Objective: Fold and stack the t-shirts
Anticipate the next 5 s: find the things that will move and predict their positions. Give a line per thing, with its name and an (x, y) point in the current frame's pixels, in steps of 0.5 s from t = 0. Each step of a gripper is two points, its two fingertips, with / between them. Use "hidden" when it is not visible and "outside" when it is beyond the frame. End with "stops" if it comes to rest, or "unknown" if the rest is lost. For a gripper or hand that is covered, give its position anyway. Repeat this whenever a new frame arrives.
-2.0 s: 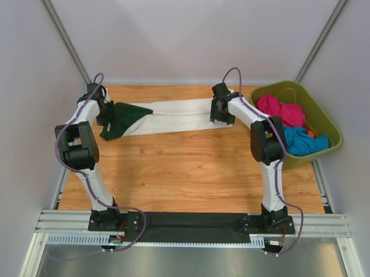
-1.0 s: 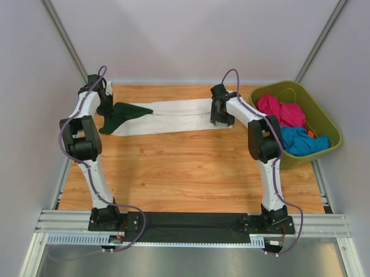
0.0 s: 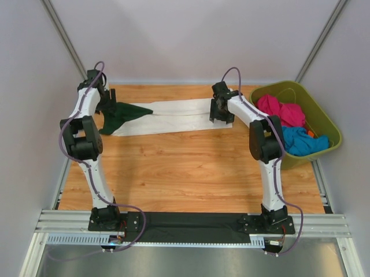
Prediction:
robot's left gripper: (101, 113)/(115, 112) (121, 117)/(132, 110) (122, 121)/(130, 114) (127, 114)/(127, 114) (125, 108)/(125, 108) (125, 94)/(125, 94) (134, 92)/(134, 92) (131, 93)/(131, 93) (133, 98)/(133, 98) (130, 95)/(130, 95) (129, 86)/(129, 86)
robot's right gripper: (214, 122)/(226, 123) (210, 102)/(222, 103) (211, 100)/(223, 101) (213, 100)/(225, 101) (214, 99)/(225, 101) (214, 99)/(225, 101) (214, 102)/(225, 104) (214, 111)/(225, 113) (217, 111)/(228, 113) stops

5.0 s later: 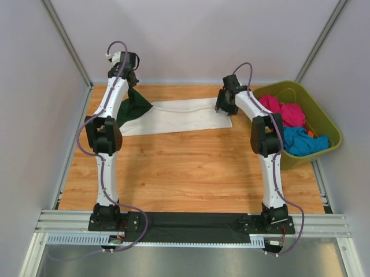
robot's left gripper: (129, 86)/(129, 86) (129, 81)/(129, 81) (121, 83)/(121, 83) (124, 90)/(124, 90) (120, 89)/(120, 89) (122, 98)/(122, 98) (125, 118)/(125, 118) (117, 121)/(132, 117) (108, 113)/(114, 108) (125, 114)/(125, 114) (124, 116)/(124, 116)
robot's right gripper: (218, 112)/(228, 114) (209, 107)/(216, 109) (217, 110)/(224, 112) (211, 100)/(218, 101) (201, 108)/(207, 108) (204, 111)/(210, 112) (204, 111)/(210, 112) (204, 112)/(211, 112) (205, 106)/(213, 106) (203, 101)/(209, 101) (207, 111)/(212, 111)

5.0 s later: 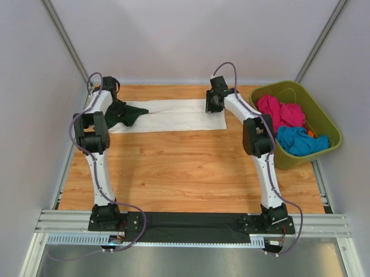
white and dark green t-shirt: (163, 116) (172, 122) (176, 132) (179, 139) (183, 142) (183, 142) (183, 142) (183, 142) (183, 142) (183, 142) (178, 143)
robot's left gripper: (124, 116)/(124, 116) (135, 107)/(135, 107) (155, 100)/(155, 100) (174, 101)/(174, 101) (181, 102)/(181, 102) (172, 85)/(185, 82) (149, 111)/(161, 107) (157, 185)/(168, 180) (162, 195)/(171, 190) (169, 195)/(169, 195) (157, 197)/(157, 197)
robot's right gripper: (208, 112)/(212, 112) (210, 134)/(215, 134) (197, 160)/(201, 159) (187, 178)/(191, 176) (189, 182)/(194, 180) (191, 152)/(205, 149) (196, 148)/(210, 146) (209, 174)/(222, 174) (210, 185)/(220, 187) (207, 186)/(217, 188) (197, 194)/(205, 196)

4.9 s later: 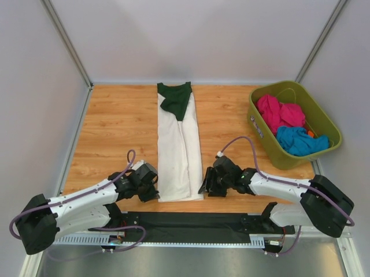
white and dark green t-shirt: (179, 143) (175, 145) (174, 146) (173, 145) (174, 135) (175, 127) (175, 125) stops
robot's left gripper: (159, 196)/(159, 196) (152, 198)/(152, 198) (150, 199)/(150, 199) (148, 197)/(148, 197) (148, 172)/(148, 172) (152, 145)/(152, 145) (154, 132)/(154, 132) (153, 132)/(153, 132) (153, 132)/(153, 132) (154, 130)/(154, 130) (143, 121)/(161, 117)
robot's right gripper: (199, 193)/(207, 195) (189, 199)/(195, 201) (191, 202)/(194, 203) (195, 204)/(195, 204) (196, 178)/(196, 178) (196, 146)/(196, 146) (196, 133)/(196, 133) (194, 133)/(194, 133) (194, 131)/(194, 131) (194, 132)/(194, 132) (190, 122)/(199, 125)

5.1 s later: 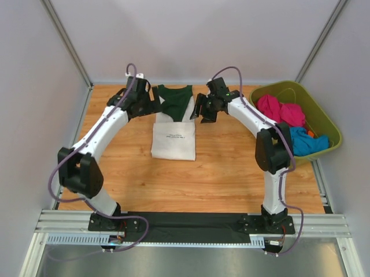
robot's left gripper: (143, 113)/(160, 109) (158, 141)/(158, 141) (159, 153)/(159, 153) (158, 150)/(158, 150) (143, 150)/(156, 147) (145, 161)/(156, 157) (148, 163)/(155, 160) (150, 162)/(156, 160) (150, 160)/(156, 157) stops
robot's right gripper: (191, 119)/(200, 122) (188, 130)/(188, 130) (188, 139)/(188, 139) (191, 143)/(191, 143) (186, 146)/(198, 147) (191, 161)/(202, 162) (190, 159)/(196, 160) (191, 159)/(193, 159) stops

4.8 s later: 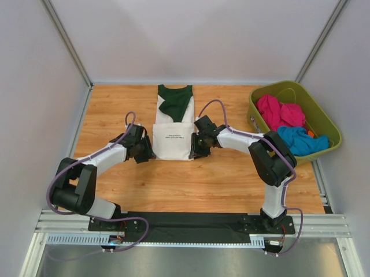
white and dark green t-shirt: (175, 123) (174, 123) (174, 123) (174, 135) (173, 148) (172, 155) (173, 151) (174, 145) (173, 140) (172, 134) (169, 129)
robot's left gripper: (149, 160)/(155, 157) (152, 155)/(153, 155) (153, 155)/(153, 155) (152, 168)/(152, 168) (150, 184)/(150, 184) (144, 187)/(144, 187) (146, 166)/(146, 166) (145, 146)/(145, 146) (145, 136)/(145, 136) (145, 124)/(145, 124) (141, 118)/(141, 118)
robot's right gripper: (190, 158)/(193, 158) (189, 158)/(192, 158) (191, 158)/(191, 158) (194, 166)/(194, 166) (197, 188)/(197, 188) (201, 191)/(201, 191) (202, 161)/(202, 161) (197, 135)/(197, 135) (192, 125)/(192, 125) (190, 113)/(190, 113) (185, 107)/(185, 107)

